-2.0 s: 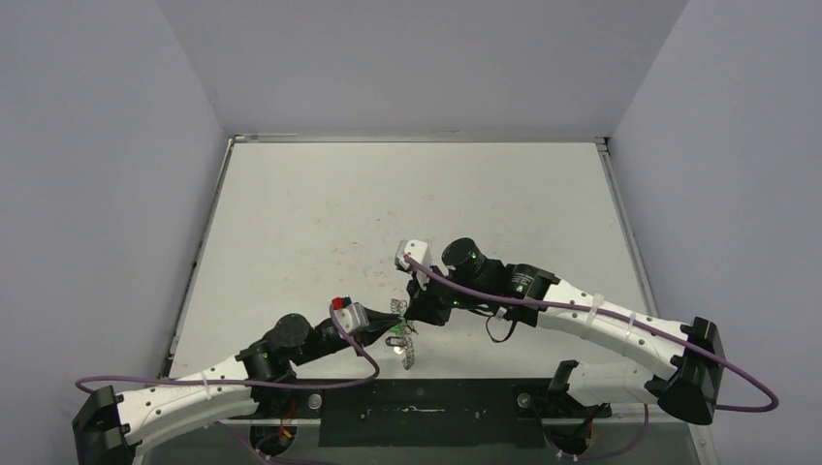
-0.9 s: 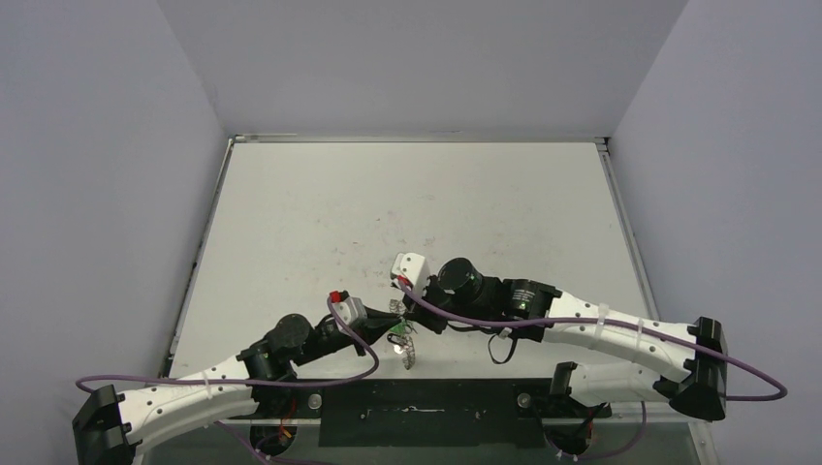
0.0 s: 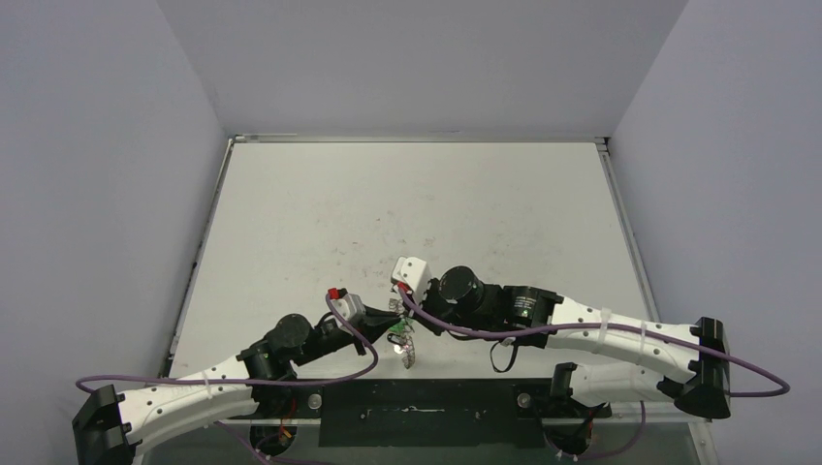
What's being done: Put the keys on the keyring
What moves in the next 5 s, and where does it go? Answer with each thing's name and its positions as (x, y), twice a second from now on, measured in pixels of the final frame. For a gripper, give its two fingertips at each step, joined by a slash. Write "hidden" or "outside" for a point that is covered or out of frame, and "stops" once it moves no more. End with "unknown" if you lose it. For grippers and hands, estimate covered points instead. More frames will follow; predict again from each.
robot's left gripper: (401, 316)/(401, 316) (401, 316)/(401, 316) (400, 315)/(400, 315) (400, 315)/(400, 315) (397, 321)/(397, 321) (402, 332)/(402, 332) (403, 334)/(403, 334) (404, 334)/(404, 334) (402, 330)/(403, 335) stops
robot's right gripper: (404, 312)/(404, 312) (401, 311)/(401, 311) (405, 310)/(405, 310) (407, 319)/(421, 292) (419, 320)/(430, 292) (410, 336)/(411, 331) (406, 342)/(406, 333) (402, 336)/(402, 335) (409, 332)/(409, 332) (408, 319)/(408, 319) (410, 327)/(410, 327)

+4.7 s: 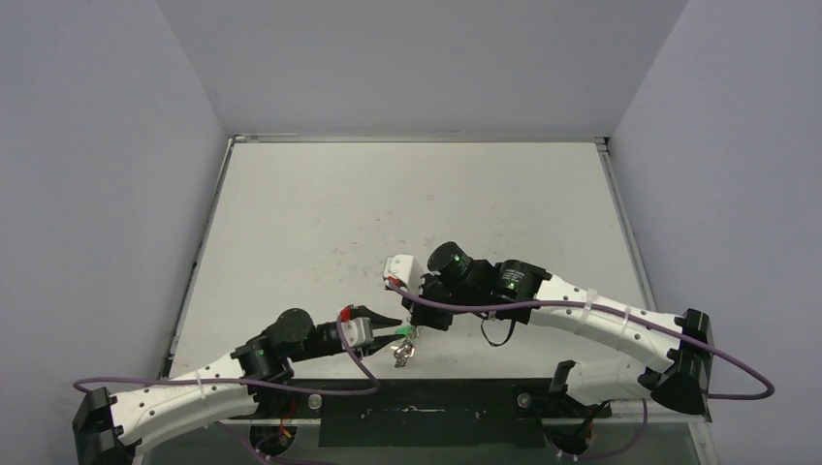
robot's right gripper: (411, 322)/(411, 322) (409, 329)/(409, 329) (410, 331)/(410, 331) (411, 335)/(411, 335) (414, 338)/(414, 338) (409, 334)/(412, 309) (422, 334)/(422, 314) (412, 327)/(412, 320) (411, 326)/(411, 326) (414, 319)/(414, 319) (414, 327)/(414, 327)

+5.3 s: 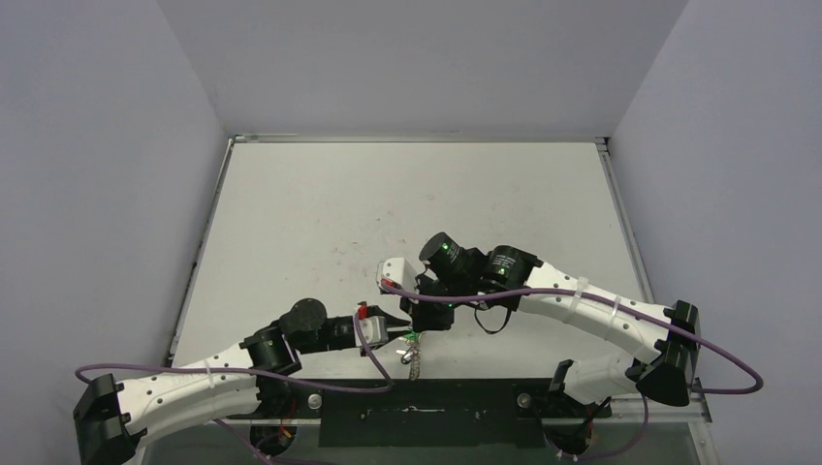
robot's right gripper: (414, 329)/(414, 329) (414, 329)/(414, 329) (414, 332)/(414, 326) (419, 325)/(420, 308) (420, 332)/(419, 319) (410, 329)/(409, 320) (412, 335)/(409, 320) (410, 329)/(410, 329) (416, 326)/(416, 326) (408, 323)/(408, 323) (408, 330)/(408, 330)

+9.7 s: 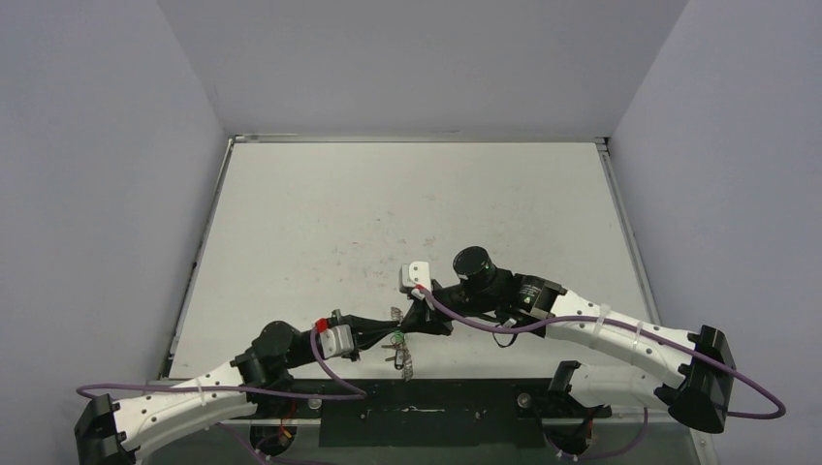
robot's right gripper: (401, 328)/(401, 328) (407, 323)/(407, 323) (406, 321)/(406, 321) (404, 335)/(404, 335) (407, 336)/(407, 335) (412, 333)/(414, 310) (408, 331)/(408, 318) (405, 328)/(405, 328) (411, 328)/(411, 327) (410, 319)/(410, 318) (407, 332)/(407, 331)

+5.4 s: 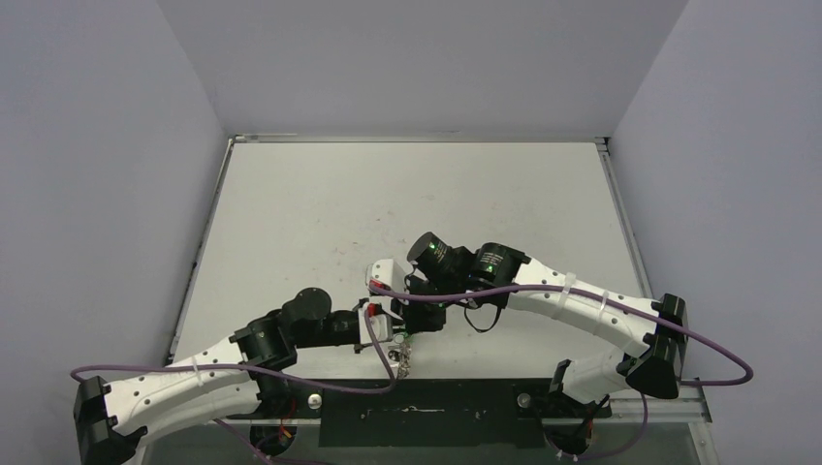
robot's right gripper: (407, 331)/(407, 331) (406, 327)/(409, 312) (406, 328)/(407, 308) (408, 331)/(407, 320) (410, 324)/(410, 324) (411, 323)/(411, 323) (409, 328)/(409, 320) (412, 332)/(412, 316) (403, 329)/(402, 321) (402, 335)/(401, 322) (402, 329)/(402, 329)

